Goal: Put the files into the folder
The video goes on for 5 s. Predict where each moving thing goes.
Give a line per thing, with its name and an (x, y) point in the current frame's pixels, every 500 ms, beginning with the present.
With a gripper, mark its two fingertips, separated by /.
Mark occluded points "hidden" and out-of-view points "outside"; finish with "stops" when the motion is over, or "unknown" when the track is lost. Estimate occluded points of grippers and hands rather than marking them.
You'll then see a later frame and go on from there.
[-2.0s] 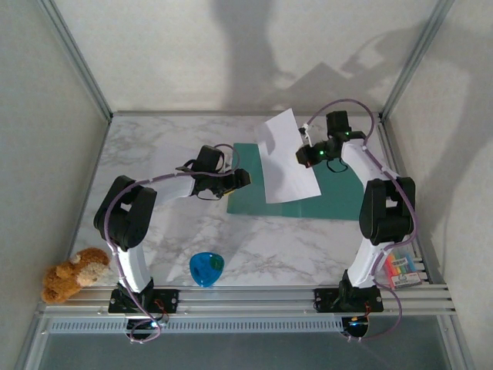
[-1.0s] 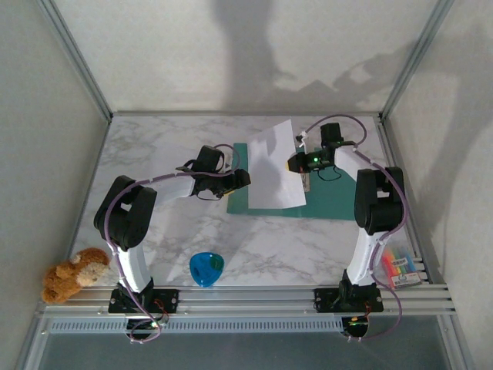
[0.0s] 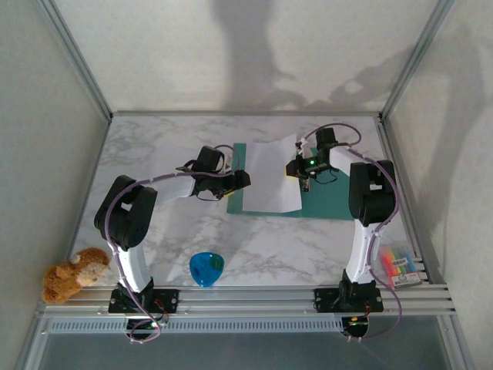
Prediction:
white paper sheet: (272, 177) (271, 176) (271, 175) (269, 174) (268, 173) (269, 171) (270, 169) (264, 174) (262, 177) (263, 174) (263, 173)
robot's right gripper: (285, 174)/(286, 175) (284, 170)/(289, 172) (284, 162)/(289, 165) (283, 155)/(287, 158) (282, 158)/(284, 159) (285, 159)/(285, 159) (286, 153)/(286, 153) (280, 160)/(280, 160) (277, 164)/(277, 164) (279, 165)/(279, 165) (280, 158)/(280, 158)

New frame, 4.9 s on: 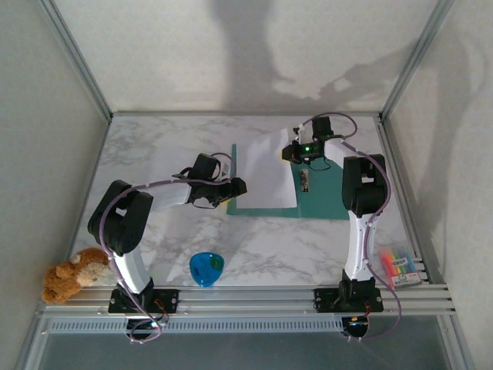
white paper sheet: (264, 172) (260, 178) (259, 178) (260, 176) (260, 176) (260, 176) (261, 177) (260, 178) stops
robot's left gripper: (231, 198)/(246, 192) (231, 198)/(246, 192) (231, 198)/(246, 192) (231, 198)/(246, 192) (231, 198)/(245, 192) (228, 204)/(243, 198) (227, 205)/(242, 199) (227, 205)/(242, 198) (226, 195)/(242, 189) (226, 193)/(243, 187) (229, 185)/(246, 180)
robot's right gripper: (280, 158)/(280, 158) (276, 166)/(276, 166) (277, 166)/(277, 166) (278, 164)/(278, 164) (278, 164)/(278, 164) (279, 164)/(279, 164) (279, 164)/(279, 164) (278, 167)/(278, 167) (276, 168)/(276, 168) (274, 169)/(275, 169) (278, 155)/(287, 159)

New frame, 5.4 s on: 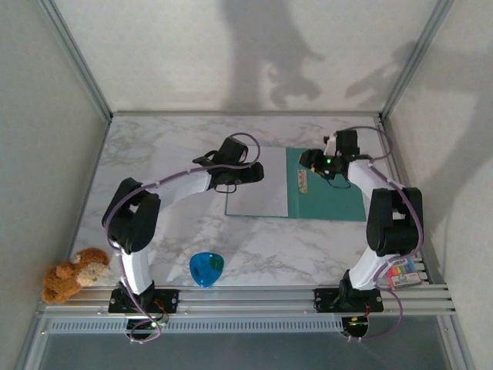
white paper sheet: (258, 180) (258, 180) (258, 180) (258, 180) (258, 180) (258, 181) (257, 182) (257, 183) (257, 183) (256, 183) (247, 184)
green folder with metal clip: (294, 183) (294, 183) (294, 183) (294, 183) (294, 183) (294, 183) (293, 183) (293, 183) (293, 183) (292, 184) (284, 186)
robot's left gripper: (241, 177)/(260, 174) (273, 186)/(291, 186) (279, 192)/(297, 192) (279, 192)/(297, 193) (279, 192)/(296, 194) (278, 193)/(296, 195) (279, 194)/(296, 196) (275, 189)/(293, 191) (258, 173)/(276, 172) (249, 189)/(267, 188) (237, 196)/(254, 193)
robot's right gripper: (300, 162)/(311, 168) (305, 186)/(316, 194) (307, 187)/(317, 195) (308, 190)/(319, 198) (308, 190)/(319, 198) (308, 189)/(319, 198) (308, 189)/(318, 198) (307, 190)/(317, 199) (307, 182)/(318, 191) (312, 174)/(324, 183) (308, 179)/(319, 187)

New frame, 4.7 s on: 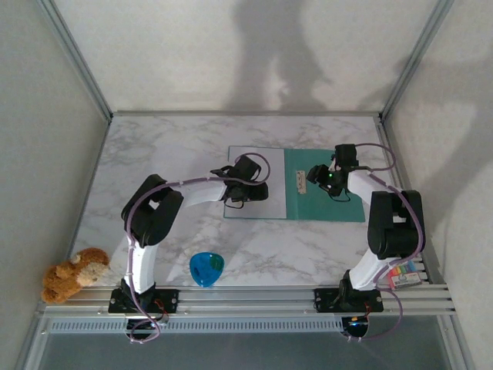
white paper sheet: (256, 183) (242, 185) (236, 187) stops
green folder with metal clip: (292, 184) (279, 187) (273, 189) stops
robot's left gripper: (245, 195)/(263, 194) (230, 197)/(247, 194) (229, 185)/(249, 183) (267, 184)/(284, 184) (274, 192)/(281, 192) (274, 194)/(280, 195) stops
robot's right gripper: (311, 178)/(322, 186) (305, 179)/(316, 187) (295, 180)/(305, 187) (296, 187)/(305, 194) stops

